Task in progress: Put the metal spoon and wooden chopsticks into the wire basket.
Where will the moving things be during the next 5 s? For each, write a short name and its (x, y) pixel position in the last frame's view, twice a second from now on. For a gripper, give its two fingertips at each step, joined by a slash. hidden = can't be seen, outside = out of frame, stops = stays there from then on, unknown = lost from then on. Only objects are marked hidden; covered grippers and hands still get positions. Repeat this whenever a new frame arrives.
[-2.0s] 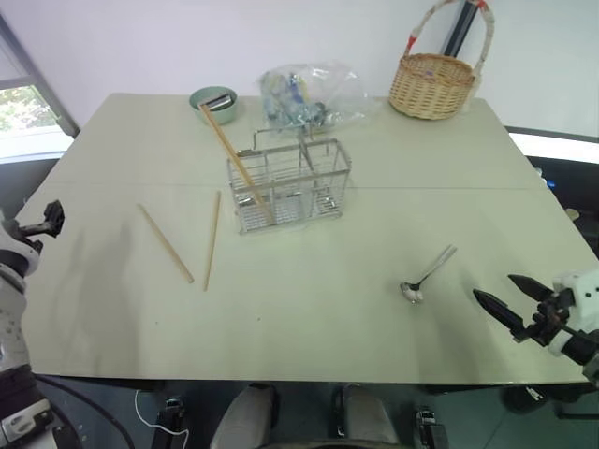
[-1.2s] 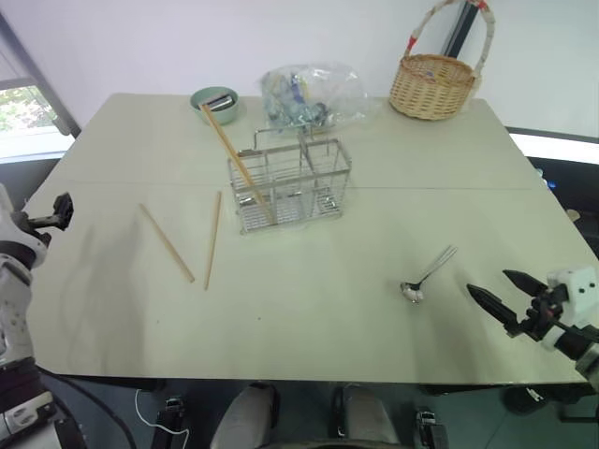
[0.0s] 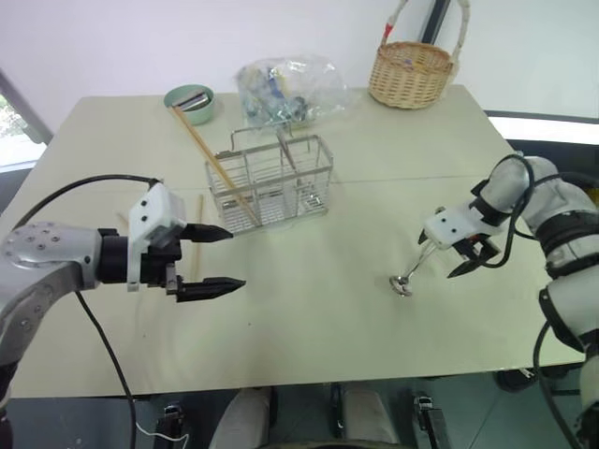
metal spoon: (415, 267) (416, 266) (415, 257) (408, 238) (337, 119) (309, 120) (302, 162) (300, 167) (311, 166) stops
wooden chopstick: (146, 251) (151, 249) (150, 250) (149, 250) (150, 249) (148, 250) (148, 250) (150, 248) (160, 243) stops
wooden chopstick: (197, 245) (199, 244) (199, 245) (198, 245) (199, 245) (197, 245) (197, 245) (199, 244) (208, 240) stops
left gripper: (233, 236)/(246, 283) (229, 231)/(245, 277) (226, 219)/(244, 264) (222, 208)/(240, 251) (219, 193)/(240, 235) (208, 178)/(234, 220) (155, 140)/(191, 169) (88, 120)/(134, 129) (81, 218)/(120, 211) (111, 221)/(148, 215) (133, 222)/(151, 218)
right gripper: (418, 243)/(447, 277) (404, 260)/(423, 282) (404, 263)/(408, 268) (396, 234)/(400, 239) (333, 94)/(337, 101) (308, 95)/(308, 101) (337, 118)/(335, 138) (380, 141)/(375, 180) (357, 231)/(353, 270) (360, 230)/(351, 266) (367, 225)/(355, 257)

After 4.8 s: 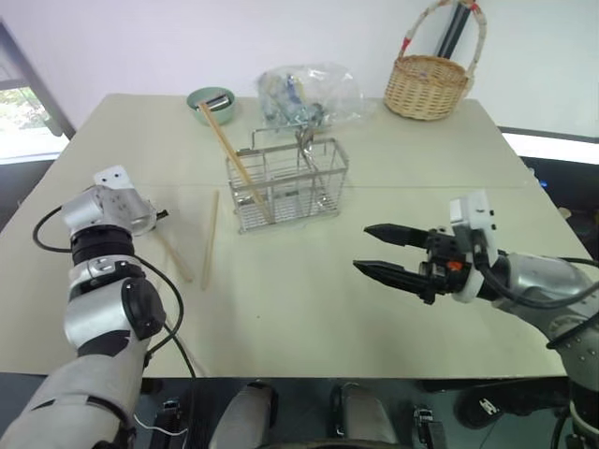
wooden chopstick: (164, 243) (158, 245) (149, 100) (205, 67) (257, 132) (265, 165) stops
left gripper: (130, 223)/(155, 218) (139, 222)/(145, 219) outside (241, 47)/(249, 46) (244, 75)/(269, 79) outside (39, 37)/(97, 42) (112, 178)/(155, 178) (162, 206)/(201, 204) (197, 216)/(216, 216) (201, 212)/(209, 212)
right gripper: (364, 229)/(353, 262) (371, 219)/(358, 250) (382, 210)/(368, 238) (393, 202)/(376, 228) (400, 193)/(381, 219) (393, 191)/(376, 216) (382, 195)/(367, 218) (381, 198)/(366, 222) (378, 210)/(363, 232) stops

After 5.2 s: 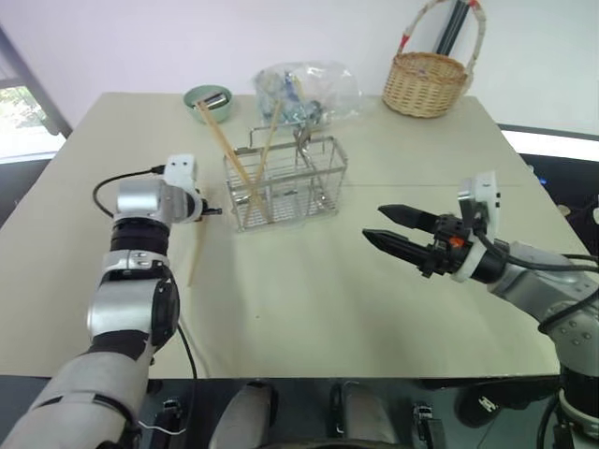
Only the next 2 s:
wooden chopstick: (199, 239) (172, 109) (223, 66) (256, 123) (265, 154)
left gripper: (197, 210)/(205, 210) (133, 101)/(141, 100) outside (246, 75)/(260, 76) (228, 62)/(272, 66)
right gripper: (377, 208)/(362, 230) (381, 211)/(368, 237) (385, 210)/(372, 236) (391, 205)/(375, 230) (389, 201)/(374, 226)

